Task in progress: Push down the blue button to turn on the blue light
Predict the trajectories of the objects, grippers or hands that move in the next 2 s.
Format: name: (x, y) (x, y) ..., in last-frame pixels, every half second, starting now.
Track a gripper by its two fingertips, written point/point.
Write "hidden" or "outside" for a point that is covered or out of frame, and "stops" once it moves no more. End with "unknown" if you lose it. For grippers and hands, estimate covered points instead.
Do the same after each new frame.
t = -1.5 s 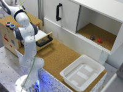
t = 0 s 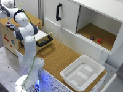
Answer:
gripper: (10, 20)/(10, 20) (12, 22)/(12, 22) (12, 22)/(12, 22) (12, 18)/(12, 18) (11, 17)/(10, 17)

